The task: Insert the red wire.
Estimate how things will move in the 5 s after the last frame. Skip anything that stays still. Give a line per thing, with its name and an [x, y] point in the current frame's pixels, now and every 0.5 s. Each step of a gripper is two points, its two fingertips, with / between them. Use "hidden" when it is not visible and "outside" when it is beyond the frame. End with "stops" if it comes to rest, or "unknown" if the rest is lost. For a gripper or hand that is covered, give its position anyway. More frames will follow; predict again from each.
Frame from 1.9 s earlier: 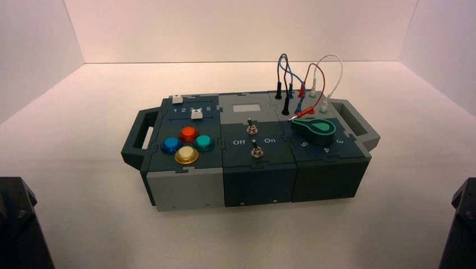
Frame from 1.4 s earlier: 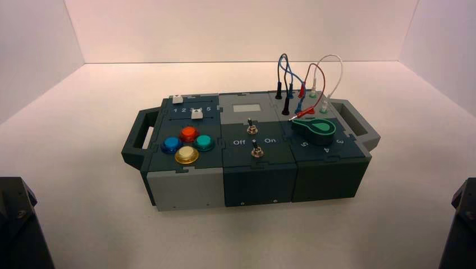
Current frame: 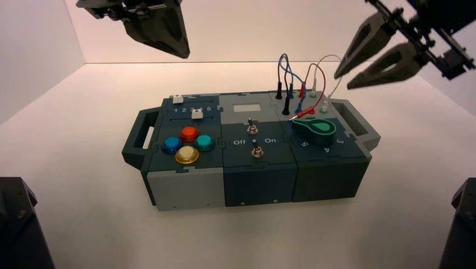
robot's left gripper: [183, 51]/[184, 51] [190, 58]/[190, 58] [193, 65]/[193, 65] [194, 65]/[194, 65] [198, 61]/[198, 61] [199, 63]/[199, 63] stops
robot's right gripper: [335, 61]/[370, 91] [332, 80]/[367, 107] [317, 84]/[349, 111] [308, 94]/[339, 120] [305, 88]/[336, 115] [300, 92]/[330, 117] [295, 90]/[323, 118] [296, 94]/[320, 118] [298, 96]/[320, 118] [299, 98]/[321, 118] [301, 102]/[313, 113]

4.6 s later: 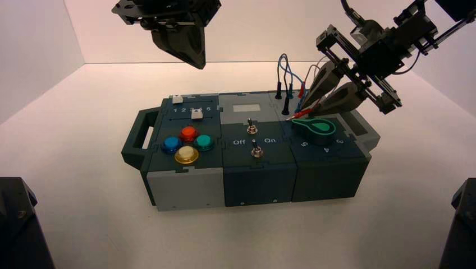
red wire plug: [299, 114] [296, 114] [294, 114] [293, 108] [297, 93] [304, 89] [311, 87] [315, 80] [322, 80] [318, 82] [323, 91]
robot's left gripper: [202, 62]/[202, 62] [200, 65]/[200, 65] [198, 63]/[198, 63] [204, 61]/[204, 61] [206, 58]/[206, 58] [210, 47]/[210, 47] [210, 41]/[210, 41] [208, 32]/[209, 32] [203, 25]/[203, 25] [203, 24]/[203, 24] [199, 21]/[199, 21]
robot's right gripper: [299, 98]/[321, 118] [304, 107]/[308, 111] [301, 108]/[304, 111] [301, 95]/[304, 97] [306, 80]/[309, 82] [312, 73]/[315, 75] [322, 75]/[325, 76] [325, 65]/[327, 66] [330, 65]/[333, 66] [325, 69]/[327, 69] [331, 77]/[334, 77]

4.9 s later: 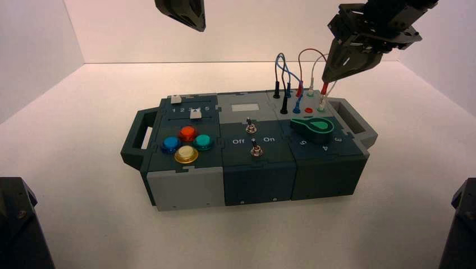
red wire plug: [324, 89] [319, 97] [316, 96] [315, 97] [313, 97] [312, 97] [312, 97] [309, 97] stops
robot's right gripper: [330, 76]/[333, 76] [324, 85]/[326, 85] [321, 83]/[323, 82] [319, 84]/[321, 84] [318, 85]/[320, 84] [316, 85]/[319, 85] [315, 85]/[318, 85] [311, 87]/[313, 87] [309, 88]/[312, 87] [310, 90]/[312, 90] [311, 91]/[313, 91]

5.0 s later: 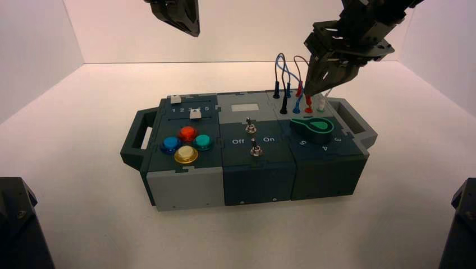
robot's right gripper: [311, 91]/[313, 91] [312, 86]/[315, 85] [315, 85]/[317, 84] [315, 85]/[317, 85] [317, 85]/[320, 84] [317, 86]/[320, 86] [316, 87]/[318, 87] [315, 86]/[317, 86] [314, 82]/[316, 82] stops

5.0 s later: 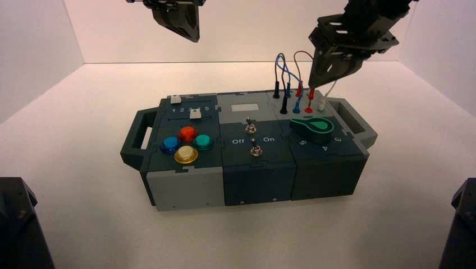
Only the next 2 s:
red wire plug: [311, 95] [310, 100] [309, 106] stops
robot's left gripper: [194, 33]/[194, 33] [194, 34]/[194, 34] [194, 33]/[194, 33] [189, 32]/[189, 32] [185, 24]/[185, 24]
robot's right gripper: [315, 81]/[318, 80] [315, 88]/[317, 87] [314, 97]/[316, 96] [306, 100]/[308, 100] [310, 98]/[314, 98]

